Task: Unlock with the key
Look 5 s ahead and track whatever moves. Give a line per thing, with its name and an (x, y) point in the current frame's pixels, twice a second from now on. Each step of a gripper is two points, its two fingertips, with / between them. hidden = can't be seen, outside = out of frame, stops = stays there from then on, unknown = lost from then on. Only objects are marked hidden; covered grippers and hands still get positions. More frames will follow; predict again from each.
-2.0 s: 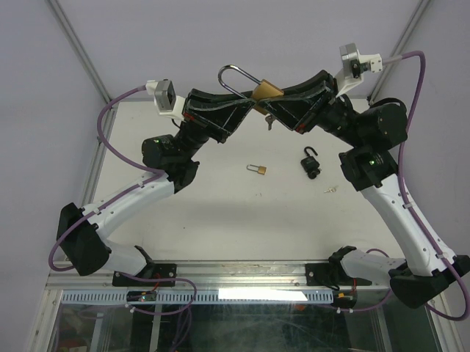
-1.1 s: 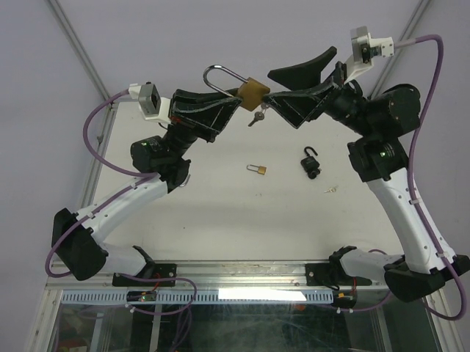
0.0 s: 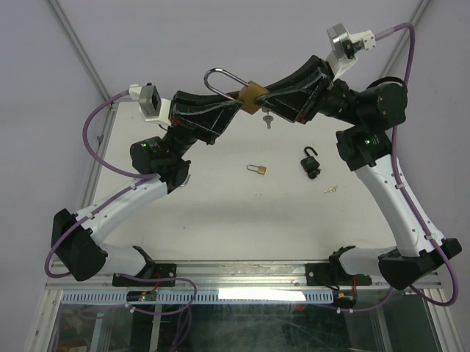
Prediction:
large brass long-shackle padlock: (240, 90) (237, 92) (232, 92) (230, 88) (230, 87) (230, 85) (232, 81) (232, 83) (233, 85) (236, 86) (238, 88)
silver padlock key with spare on ring: (267, 115) (264, 119) (260, 117) (257, 116) (258, 115) (260, 110) (260, 108) (261, 109) (263, 113) (264, 114) (265, 117)
robot's left gripper: (241, 95)/(241, 97) (239, 91)/(239, 99) (244, 89)/(243, 104) (244, 92)/(243, 97) (243, 88)/(243, 96) (252, 90)/(251, 105) (252, 91)/(251, 98) (251, 89)/(250, 99) (250, 90)/(249, 98) (250, 93)/(249, 96) (251, 96)/(251, 100)
robot's right gripper: (255, 96)/(255, 92) (251, 100)/(251, 98) (248, 94)/(248, 92) (247, 93)/(246, 91) (247, 91)/(246, 88) (250, 84)/(250, 81) (250, 84)/(250, 81) (251, 85)/(251, 82) (252, 87)/(252, 84) (254, 89)/(254, 83) (272, 109)/(273, 90)

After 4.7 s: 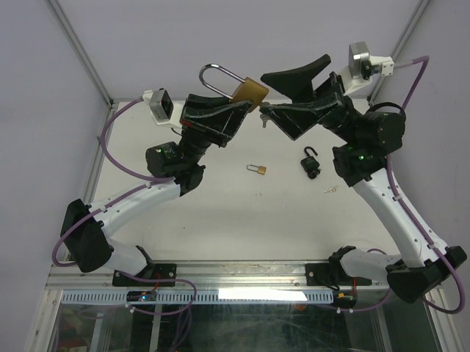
large brass long-shackle padlock: (237, 87) (239, 89) (239, 90) (235, 90) (230, 93) (224, 100) (226, 103) (229, 104) (229, 104) (226, 103) (225, 101)
silver padlock key with spare on ring: (264, 114) (265, 119) (268, 117) (263, 117) (257, 121) (250, 127) (251, 129) (253, 128) (253, 128) (249, 130) (249, 129)
robot's left gripper: (251, 95)/(251, 98) (252, 98)/(252, 102) (252, 99)/(252, 102) (252, 99)/(252, 103) (244, 104)/(244, 108) (238, 108)/(238, 112) (240, 110)/(240, 114) (241, 111)/(242, 115) (242, 112)/(242, 116) (241, 111)/(241, 115) (234, 107)/(234, 110)
robot's right gripper: (262, 102)/(264, 74) (270, 110)/(271, 93) (263, 103)/(263, 101) (260, 103)/(260, 103) (251, 108)/(251, 108) (244, 112)/(244, 112) (244, 129)/(242, 119) (254, 128)/(255, 119) (251, 120)/(251, 116) (247, 117)/(247, 117) (239, 112)/(239, 112)

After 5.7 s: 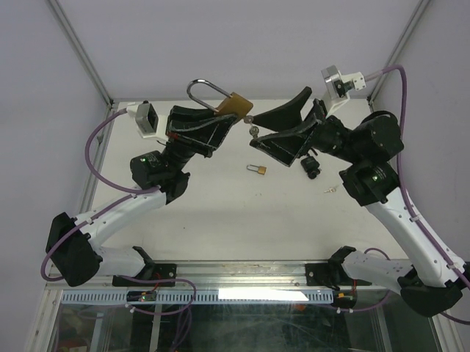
large brass long-shackle padlock: (223, 100) (220, 95) (220, 95) (222, 97) (216, 103) (211, 109) (214, 110) (234, 119) (250, 136) (249, 140) (249, 141)
silver padlock key with spare on ring: (252, 128) (246, 117) (246, 119) (245, 125) (240, 130) (236, 134) (239, 136) (248, 145) (255, 163) (254, 165) (254, 169)
robot's left gripper: (235, 108)/(235, 111) (232, 102)/(232, 106) (232, 103)/(232, 106) (233, 105)/(234, 108) (226, 105)/(226, 109) (225, 115)/(225, 120) (226, 116)/(226, 120) (244, 123)/(244, 127) (253, 144)/(253, 147) (252, 149)/(252, 152) (251, 144)/(251, 157)
robot's right gripper: (251, 137)/(252, 117) (250, 131)/(255, 111) (239, 116)/(240, 109) (243, 112)/(243, 112) (232, 109)/(232, 109) (231, 122)/(231, 122) (232, 131)/(228, 124) (262, 128)/(275, 112) (237, 134)/(246, 119) (244, 135)/(247, 127) (243, 126)/(243, 126)

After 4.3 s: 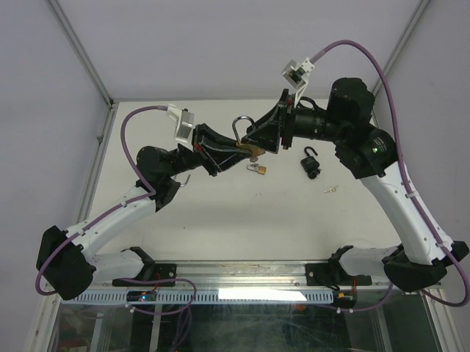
large brass long-shackle padlock: (249, 139) (249, 140) (250, 142) (253, 153) (242, 161) (233, 165) (231, 166) (229, 172) (226, 158) hidden hidden
silver padlock key with spare on ring: (254, 164) (253, 169) (255, 169) (258, 184) (249, 189) (240, 191) (236, 193) (241, 196) (249, 167) (253, 165) (256, 164)
robot's left gripper: (252, 147)/(252, 150) (252, 150)/(252, 153) (247, 141)/(249, 173) (238, 133)/(234, 166) (256, 162)/(233, 180) (254, 168)/(228, 182) (249, 169)/(234, 177) (248, 173)/(234, 183) (245, 147)/(241, 164) (248, 147)/(246, 165) (251, 147)/(249, 165)
robot's right gripper: (242, 139)/(246, 130) (244, 126)/(244, 126) (246, 125)/(246, 124) (251, 138)/(252, 138) (238, 152)/(238, 152) (231, 151)/(231, 151) (228, 151)/(228, 151) (232, 145)/(252, 145) (272, 155)/(282, 154) (256, 155)/(261, 153) (256, 156)/(260, 154)

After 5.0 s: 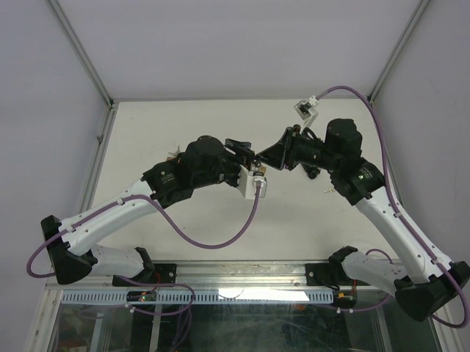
silver padlock key with spare on ring: (256, 164) (256, 166) (256, 167) (257, 162) (257, 162) hidden hidden hidden hidden (284, 164) (281, 164)
robot's left gripper: (251, 147)/(249, 165) (251, 148)/(249, 166) (251, 149)/(249, 168) (250, 147)/(249, 165) (245, 143)/(245, 161) (247, 146)/(246, 163) (254, 144)/(255, 163) (256, 145)/(258, 164) (256, 143)/(258, 169) (229, 143)/(233, 176) (250, 151)/(252, 175)
robot's right gripper: (256, 156)/(260, 154) (252, 161)/(257, 158) (256, 163)/(256, 163) (253, 158)/(253, 158) (249, 155)/(249, 155) (250, 160)/(250, 160) (248, 160)/(263, 163) (243, 158)/(250, 158) (246, 158)/(248, 157) (266, 154)/(268, 154) (262, 151)/(264, 151)

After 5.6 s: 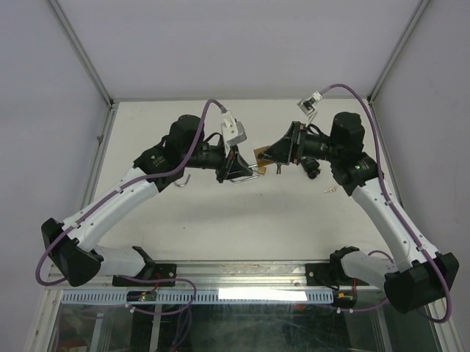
large brass long-shackle padlock: (254, 164) (217, 174) (203, 160) (213, 175) (218, 185) stops
silver padlock key with spare on ring: (278, 165) (235, 173) (214, 156) (221, 166) (225, 172) hidden hidden hidden hidden hidden hidden
robot's left gripper: (252, 171)/(252, 172) (216, 185)/(217, 185) (202, 162)/(203, 163) (214, 191)/(218, 191) (198, 189)/(218, 190) (237, 159)/(239, 182) (252, 169)/(252, 191) (249, 172)/(252, 194) (249, 171)/(253, 193) (250, 171)/(253, 193) (252, 174)/(255, 196)
robot's right gripper: (258, 155)/(264, 154) (266, 169)/(284, 172) (271, 175)/(289, 176) (272, 177)/(291, 179) (281, 171)/(303, 176) (305, 161)/(330, 167) (334, 183)/(346, 190) (330, 190)/(339, 195) (334, 193)/(334, 193) (325, 191)/(325, 191) (328, 180)/(333, 182)

